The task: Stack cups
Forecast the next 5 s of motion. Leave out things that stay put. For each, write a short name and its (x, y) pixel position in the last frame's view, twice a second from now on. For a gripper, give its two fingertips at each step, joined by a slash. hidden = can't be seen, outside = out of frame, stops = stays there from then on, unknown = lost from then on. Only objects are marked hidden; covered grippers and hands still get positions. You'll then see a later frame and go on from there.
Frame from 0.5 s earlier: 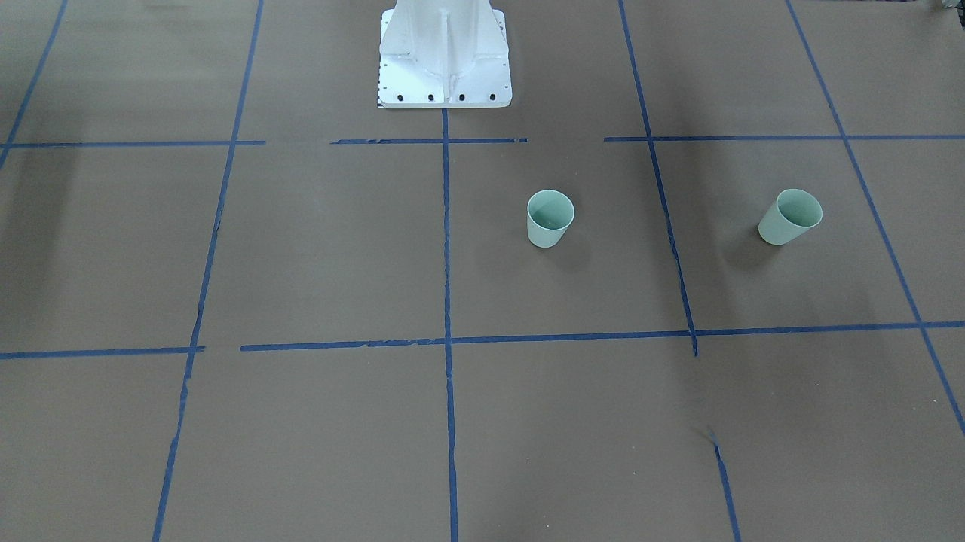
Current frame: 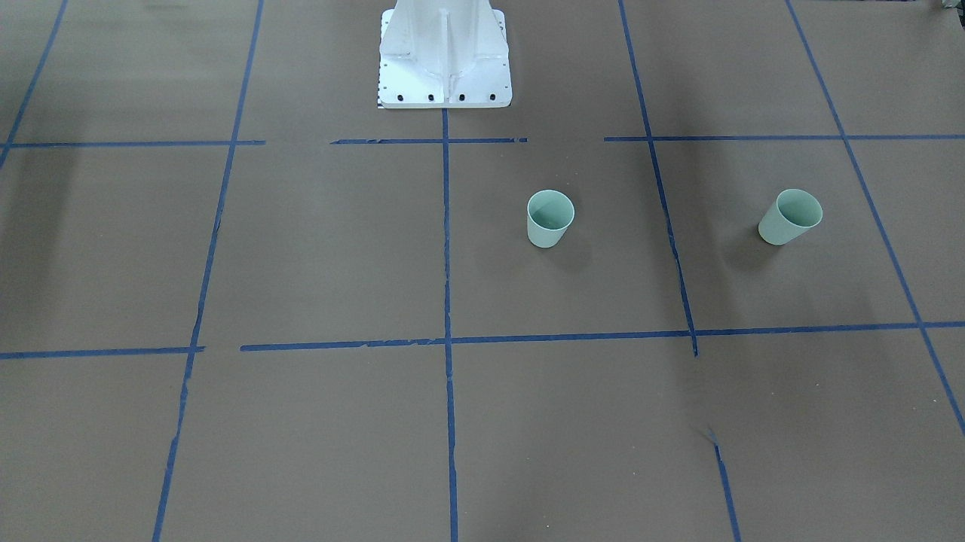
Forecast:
mint green cup: (790, 217) (790, 217) (790, 217) (790, 217) (790, 217) (789, 216) (776, 212) (747, 208) (643, 207) (575, 200) (558, 205)
robot's left gripper: outside outside outside/(929, 188) (902, 208)/(853, 206) (851, 211)/(805, 212) (826, 212)/(796, 213) (806, 214)/(805, 214) (779, 207)/(778, 207) (662, 208)/(661, 209) (593, 191)/(592, 191) (583, 188)/(581, 189)

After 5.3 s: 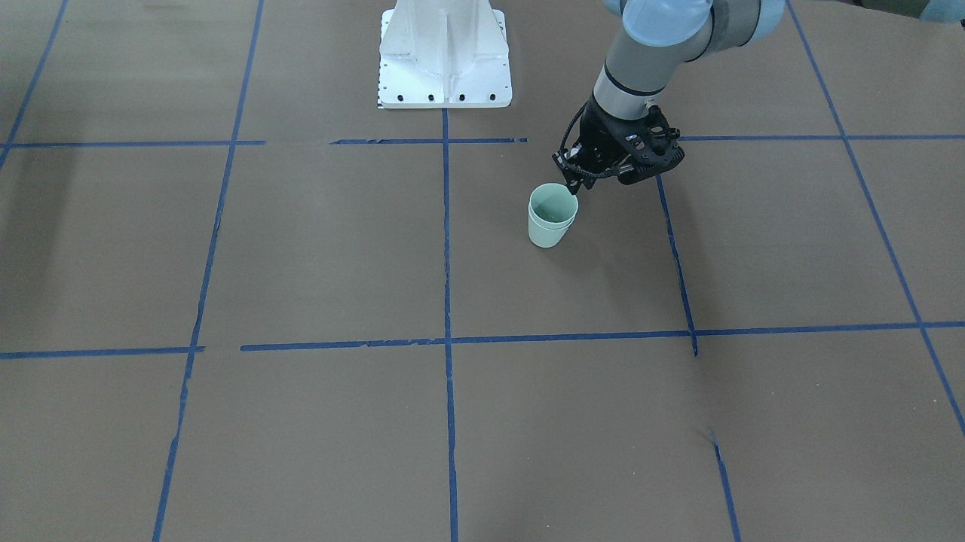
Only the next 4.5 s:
robot's left gripper: (583, 186)/(576, 189) (611, 175)/(565, 189) (711, 193)/(658, 199) (895, 194)/(834, 186) outside outside outside stops

